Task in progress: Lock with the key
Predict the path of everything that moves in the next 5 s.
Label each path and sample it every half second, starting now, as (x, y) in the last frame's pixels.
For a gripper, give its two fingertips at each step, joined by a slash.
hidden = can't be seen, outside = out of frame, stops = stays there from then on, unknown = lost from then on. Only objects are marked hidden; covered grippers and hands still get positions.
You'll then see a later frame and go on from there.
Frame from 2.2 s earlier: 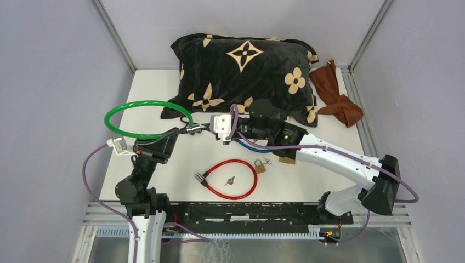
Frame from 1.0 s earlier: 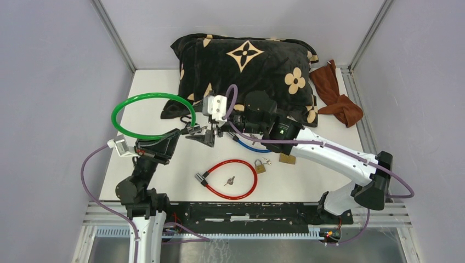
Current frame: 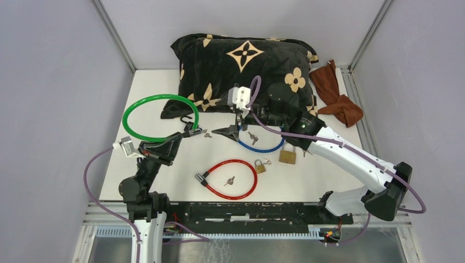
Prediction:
green cable lock: (161, 118) (161, 117) (161, 117) (160, 116) (165, 118) (188, 129) (183, 148) (180, 157) stops
small silver keys: (206, 134) (206, 133) (206, 132) (207, 132) (218, 135) (238, 136) (229, 140) (203, 148) hidden (187, 159) (187, 159)
robot's left gripper: (179, 132)/(180, 132) (179, 131)/(180, 132) (179, 131)/(180, 131) (179, 131)/(179, 131) (179, 131)/(179, 131) (165, 124)/(167, 125) (153, 142)/(154, 143) (158, 162)/(155, 182) (158, 147)/(161, 170) (169, 118)/(183, 126) (182, 120)/(195, 128)
robot's right gripper: (212, 130)/(215, 104) (207, 140)/(207, 125) (201, 134)/(200, 129) (202, 135)/(202, 131) (224, 131)/(224, 127) (238, 134)/(239, 131) (231, 136)/(232, 133) (197, 144)/(198, 141) (188, 159)/(194, 146) (222, 128)/(233, 117) (232, 137)/(244, 125)

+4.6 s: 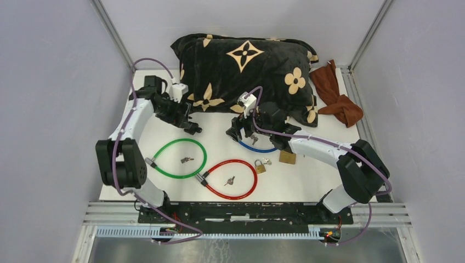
black padlock: (190, 126) (190, 126) (192, 127) (196, 128) (199, 128) (202, 129) (205, 130) (209, 130) (212, 131) (215, 132) (217, 132)
robot's left gripper: (173, 119)/(188, 126) (181, 123)/(194, 130) (183, 129)/(196, 135) (189, 127)/(195, 129) (182, 122)/(191, 127) (176, 116)/(186, 125) (177, 114)/(187, 122) (177, 113)/(188, 121) (187, 128)/(198, 150) (194, 129)/(194, 146) (201, 125)/(199, 133)
robot's right gripper: (227, 131)/(238, 120) (233, 136)/(245, 125) (235, 137)/(247, 125) (236, 136)/(248, 125) (234, 128)/(246, 118) (214, 123)/(225, 111) (182, 112)/(192, 100) (177, 117)/(180, 113) (214, 129)/(216, 124) (221, 142)/(222, 135) (213, 145)/(214, 139)

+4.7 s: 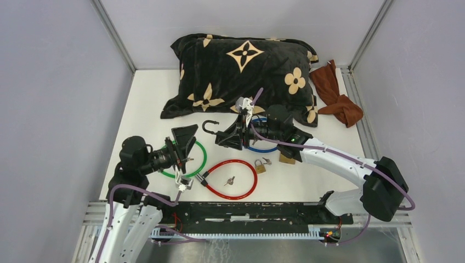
robot's left gripper: (198, 127)/(196, 138) (201, 126)/(199, 131) (197, 130)/(197, 130) (203, 148)/(203, 148) (205, 149)/(205, 149) (205, 149)/(205, 149) (203, 140)/(208, 153) (202, 137)/(206, 147) (207, 141)/(207, 141) (207, 132)/(207, 132) (206, 134)/(206, 134)
robot's right gripper: (219, 142)/(221, 136) (210, 145)/(211, 139) (206, 141)/(207, 134) (219, 143)/(220, 120) (217, 155)/(215, 137) (213, 147)/(212, 142) (216, 146)/(216, 139) (219, 141)/(219, 134) (220, 140)/(219, 132) (218, 136)/(218, 128) (218, 141)/(217, 132)

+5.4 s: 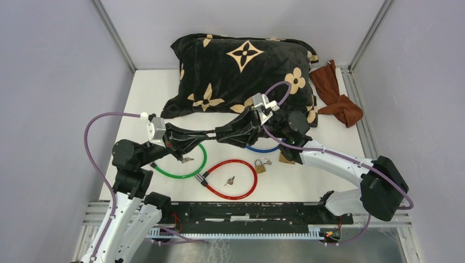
robot's left gripper: (209, 135)/(209, 135) (208, 125)/(208, 125) (209, 125)/(209, 125) (209, 119)/(209, 119) (209, 117)/(209, 117) (216, 128)/(216, 128) (216, 127)/(216, 127) (215, 123)/(215, 123) (212, 109)/(212, 109) stops
robot's right gripper: (218, 140)/(216, 132) (212, 129)/(212, 121) (211, 127)/(210, 119) (209, 123)/(209, 115) (208, 121)/(208, 113) (216, 128)/(214, 120) (216, 128)/(213, 119) (213, 125)/(211, 116) (211, 115)/(210, 106) stops

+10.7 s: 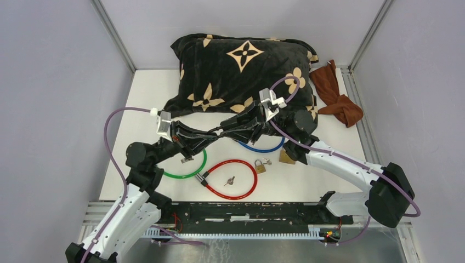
black padlock: (222, 132) (222, 133) (222, 135) (222, 136) (222, 137) (222, 138) (222, 139) (222, 140) stops
robot's left gripper: (217, 135)/(217, 136) (217, 144)/(217, 145) (217, 148)/(217, 149) (217, 146)/(218, 147) (216, 144)/(218, 148) (211, 143)/(215, 156) (217, 154)/(218, 157) (218, 152)/(218, 152) (216, 144)/(216, 144) stops
robot's right gripper: (221, 131)/(221, 123) (227, 149)/(225, 123) (231, 160)/(231, 137) (223, 167)/(223, 149) (220, 159)/(220, 153) (230, 159)/(230, 152) (229, 161)/(229, 153) (228, 161)/(228, 142) (230, 156)/(229, 133) (230, 153)/(227, 136) (224, 148)/(223, 140)

